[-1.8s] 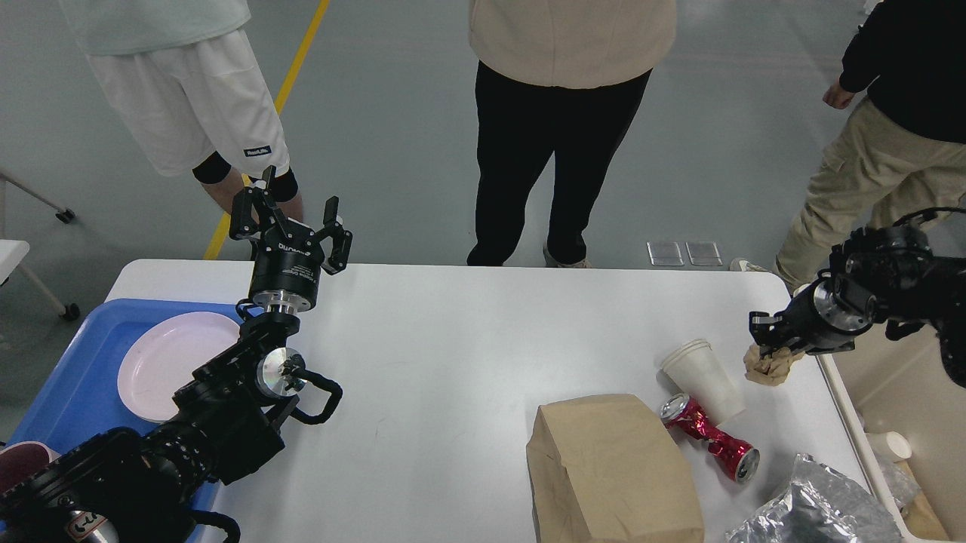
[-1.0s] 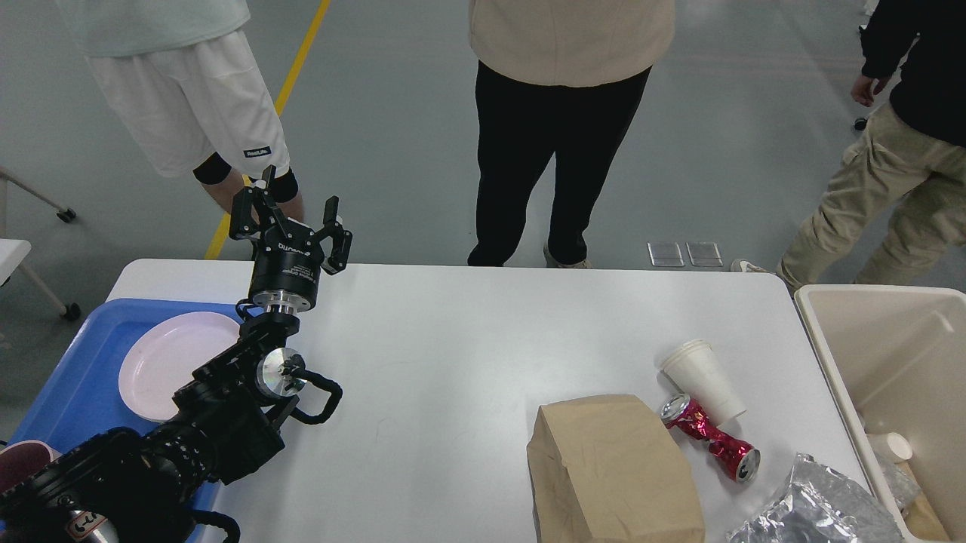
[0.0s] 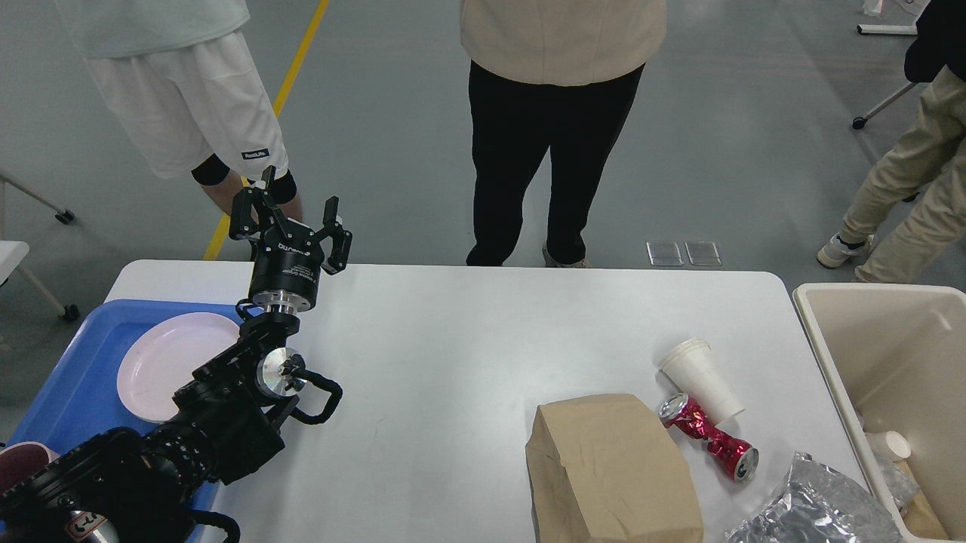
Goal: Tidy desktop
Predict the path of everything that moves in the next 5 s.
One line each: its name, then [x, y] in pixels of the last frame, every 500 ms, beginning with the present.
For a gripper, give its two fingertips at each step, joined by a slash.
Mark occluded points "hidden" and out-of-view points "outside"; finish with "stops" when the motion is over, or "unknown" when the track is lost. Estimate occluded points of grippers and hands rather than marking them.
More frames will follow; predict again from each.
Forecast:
robot's right gripper: outside outside [964, 335]/outside [911, 269]/outside [750, 230]/[814, 200] [636, 285]/[686, 244] [616, 363]/[662, 325] [647, 365]/[693, 332] [666, 378]/[713, 348] [668, 385]/[715, 359] [689, 380]/[707, 371]

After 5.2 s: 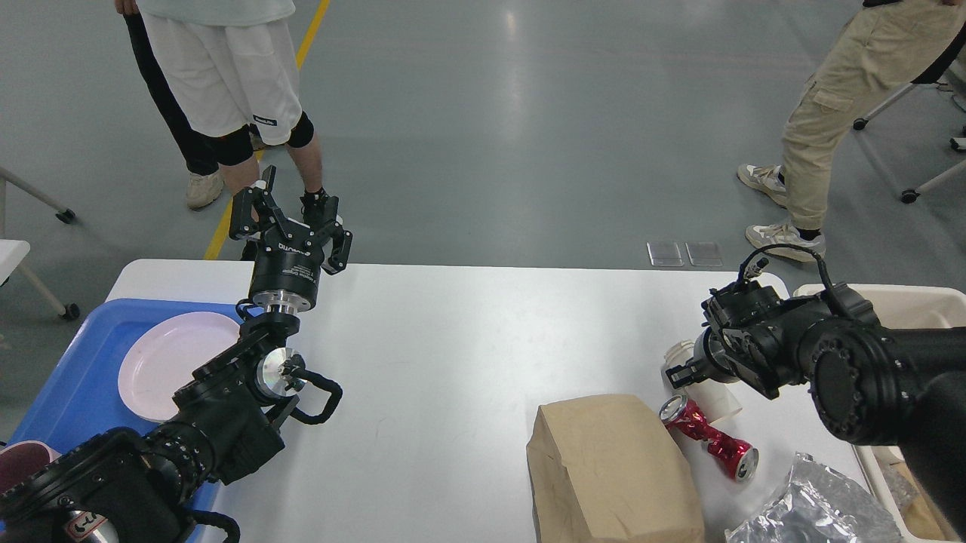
white paper cup: [702, 380] [714, 365] [761, 242] [853, 155] hidden hidden [960, 374] [884, 419] [862, 423] stops
robot's right gripper: [694, 376]/[698, 374] [703, 350]/[703, 350] [732, 211]/[732, 211] [885, 128]/[885, 128] outside outside [960, 335]/outside [927, 341]/outside [890, 242]/outside [768, 200]/[835, 166] [686, 296]/[729, 248]

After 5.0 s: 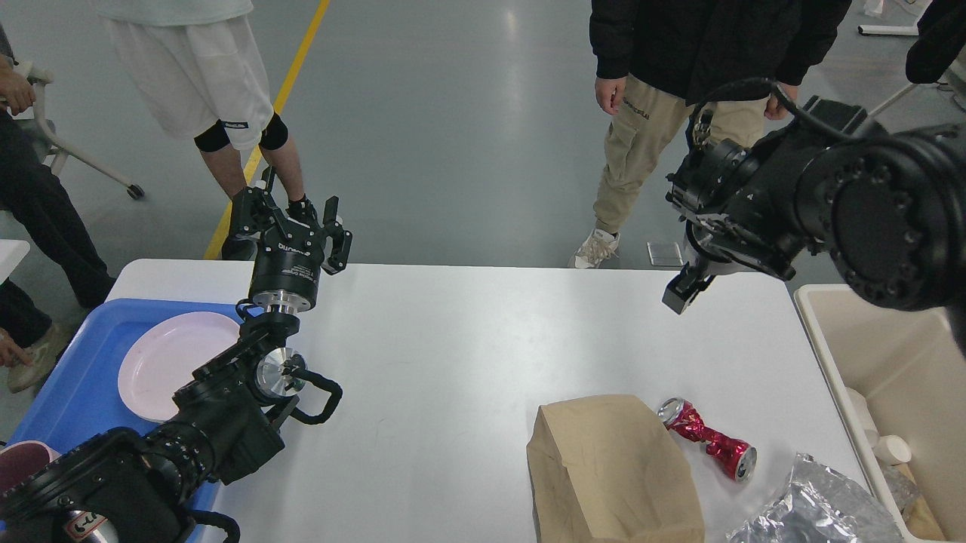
crushed red can: [708, 439] [708, 439] [708, 439] [708, 439] [708, 439] [708, 439] [730, 426] [758, 352] [811, 207] hidden hidden
robot's right gripper: [686, 302]/[728, 253] [660, 393]/[698, 344] [657, 435]/[696, 390] [668, 426]/[710, 387] [658, 425]/[693, 396] [660, 422]/[681, 407] [689, 408]/[689, 408] [715, 284]/[715, 284] [832, 131]/[832, 131] outside outside

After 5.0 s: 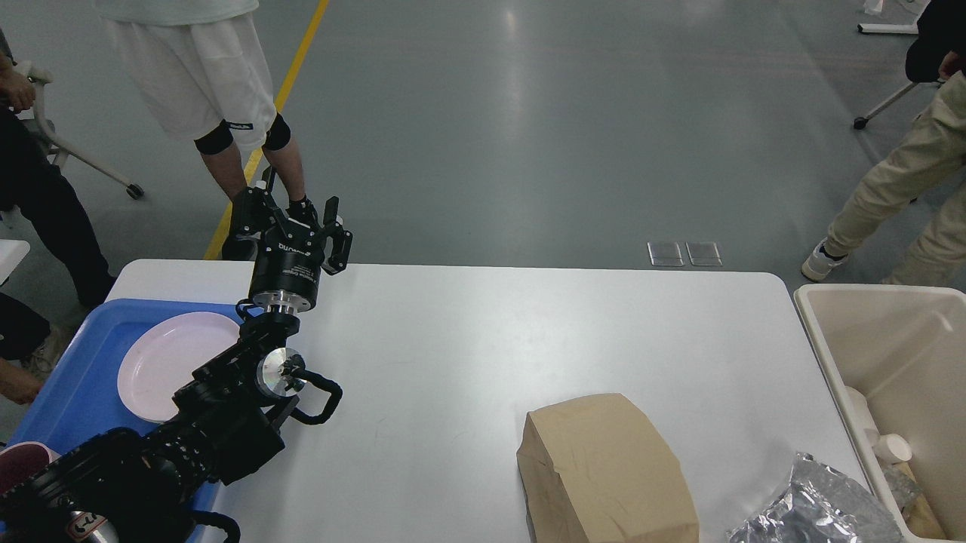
robot's right gripper: outside outside [955, 290]/outside [856, 230]/[932, 236] [692, 258]/[761, 244] [621, 390]/[674, 360] [558, 397]/[613, 363] [496, 438]/[551, 406] [511, 441]/[566, 415] [508, 452]/[564, 429] [510, 468]/[565, 449]

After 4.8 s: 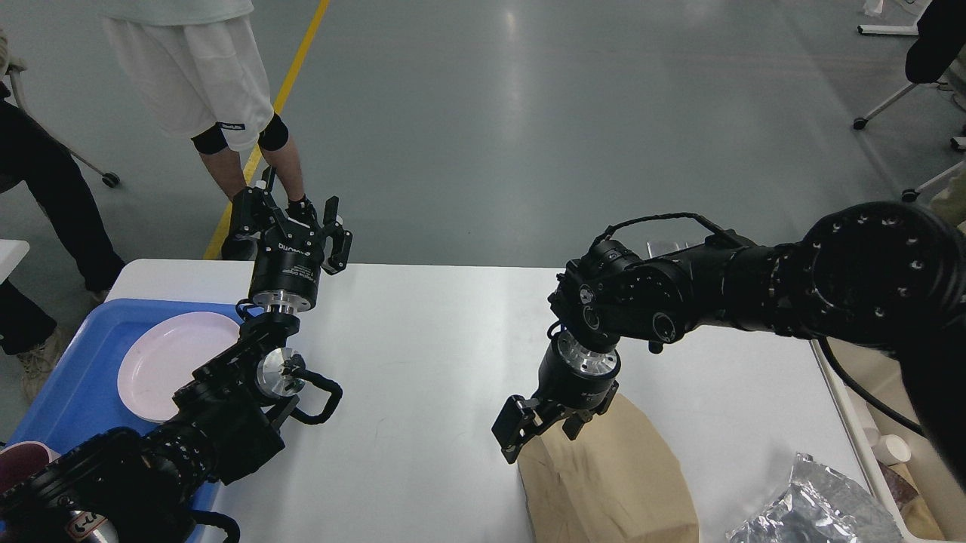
brown paper bag: [607, 474] [617, 477] [628, 479] [626, 462] stops
robot's right gripper: [507, 461]/[562, 439] [524, 460]/[576, 446] [583, 441]/[583, 441] [551, 354]/[551, 354] [546, 374]/[569, 371] [556, 311]/[617, 309] [601, 145]/[671, 146] [565, 159]/[637, 148] [536, 362]/[597, 346] [555, 432]/[614, 425] [534, 440]/[593, 441]

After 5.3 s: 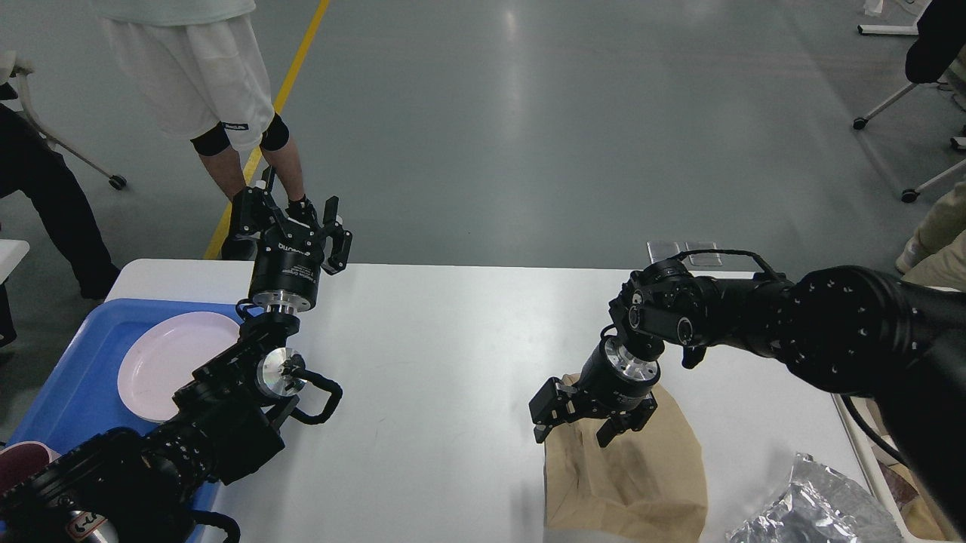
brown paper bag: [623, 456] [625, 456] [625, 441] [640, 366] [677, 202] [847, 105] [940, 138] [950, 255] [908, 409] [898, 413] [887, 417]
robot's right gripper: [541, 441]/[598, 444] [550, 437]/[579, 441] [593, 433]/[593, 433] [612, 371]/[612, 371] [667, 138]/[667, 138] [862, 61]/[862, 61] outside outside [934, 294]/outside [893, 252]/[961, 277] [869, 184]/[949, 194]

